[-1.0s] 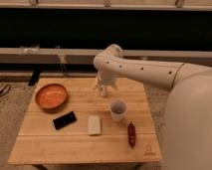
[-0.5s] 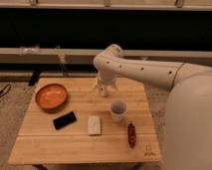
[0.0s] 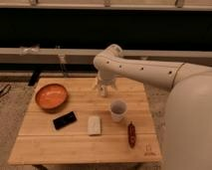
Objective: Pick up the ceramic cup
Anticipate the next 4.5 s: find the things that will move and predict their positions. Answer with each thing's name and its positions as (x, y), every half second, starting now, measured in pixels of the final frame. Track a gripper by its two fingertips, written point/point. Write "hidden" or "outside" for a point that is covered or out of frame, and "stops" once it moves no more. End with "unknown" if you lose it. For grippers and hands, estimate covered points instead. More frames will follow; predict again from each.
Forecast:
white cup: (118, 110) (118, 110) (118, 110) (118, 110) (118, 110) (118, 110) (118, 109) (119, 105) (121, 101) (122, 98)
robot's right gripper: (115, 90)/(93, 91) (115, 90)/(93, 91) (115, 90)/(93, 91) (115, 91)/(93, 92) (116, 102)/(94, 105) (118, 106)/(97, 108) (114, 107)/(102, 108) (110, 108)/(109, 108) (113, 102)/(112, 103) (114, 99)/(112, 99)

